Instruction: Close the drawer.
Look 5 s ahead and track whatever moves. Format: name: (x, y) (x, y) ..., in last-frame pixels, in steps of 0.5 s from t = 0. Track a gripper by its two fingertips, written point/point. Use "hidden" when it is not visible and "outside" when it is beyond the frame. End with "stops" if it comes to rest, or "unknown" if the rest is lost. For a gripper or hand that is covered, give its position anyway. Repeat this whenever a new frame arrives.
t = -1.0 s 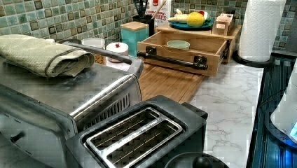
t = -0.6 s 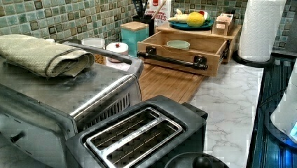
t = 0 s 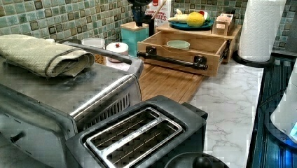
wooden drawer with black handle: (183, 52) (183, 52) (183, 52) (183, 52) (183, 52) (183, 52) (185, 51) (191, 46) (196, 41) stops
black robot gripper: (139, 26)/(140, 26) (146, 48)/(147, 47) (148, 64)/(149, 63) (150, 72)/(152, 71) (153, 80)/(155, 78) (158, 76)/(161, 75) (166, 71)/(168, 70) (172, 62)/(174, 61) (179, 55)/(181, 54) (181, 53)/(183, 52) (181, 53)/(183, 52)

